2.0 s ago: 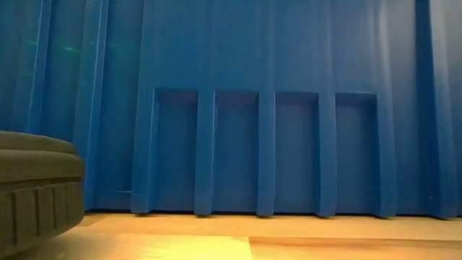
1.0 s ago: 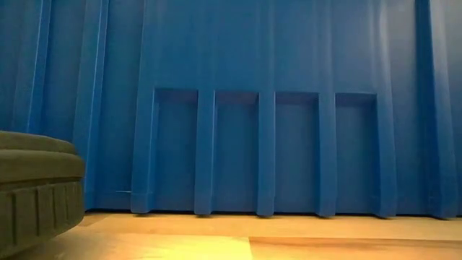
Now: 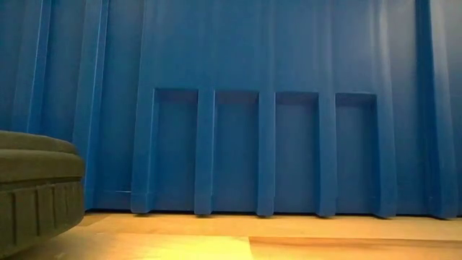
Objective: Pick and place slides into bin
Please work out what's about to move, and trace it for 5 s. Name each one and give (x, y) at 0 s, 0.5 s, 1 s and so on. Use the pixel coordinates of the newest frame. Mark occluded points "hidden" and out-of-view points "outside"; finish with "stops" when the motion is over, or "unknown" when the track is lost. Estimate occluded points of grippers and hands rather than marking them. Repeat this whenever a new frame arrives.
blue plastic bin: (249, 104) (249, 104) (249, 104) (250, 104) (251, 105) (251, 105) (245, 104) (231, 103) (227, 103) stops

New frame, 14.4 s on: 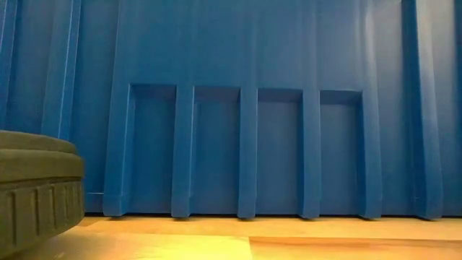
olive green slide sandal: (39, 189) (39, 189) (39, 189) (39, 189) (39, 189) (39, 189) (39, 189) (45, 193) (79, 200) (70, 128) (58, 74)

